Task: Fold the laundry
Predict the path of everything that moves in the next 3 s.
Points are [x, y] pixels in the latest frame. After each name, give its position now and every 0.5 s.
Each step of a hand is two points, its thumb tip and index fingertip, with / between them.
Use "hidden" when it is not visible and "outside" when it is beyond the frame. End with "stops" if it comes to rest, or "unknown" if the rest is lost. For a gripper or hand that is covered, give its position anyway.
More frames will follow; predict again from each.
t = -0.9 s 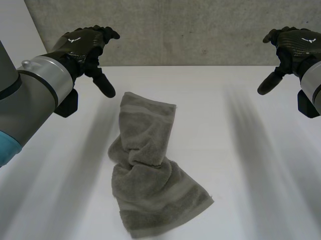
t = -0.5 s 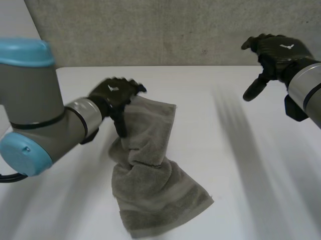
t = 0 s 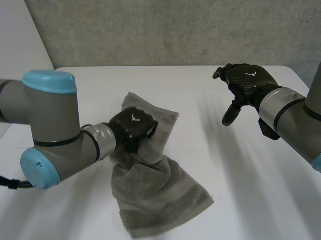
gray towel: [153, 171] [137, 148] [126, 143] [118, 149] [129, 140] [140, 132] [146, 127]
left hand: [134, 151]/[151, 133] [99, 143]/[102, 121] [91, 139]/[95, 108] [103, 138]/[116, 95] [102, 137]/[108, 101] [102, 137]/[100, 107] [102, 136]/[95, 111]
right hand: [225, 123]/[214, 77] [226, 122]/[213, 75] [199, 128]/[184, 91] [154, 140]/[136, 119] [174, 140]/[158, 121] [193, 140]/[180, 124] [205, 140]/[193, 125]

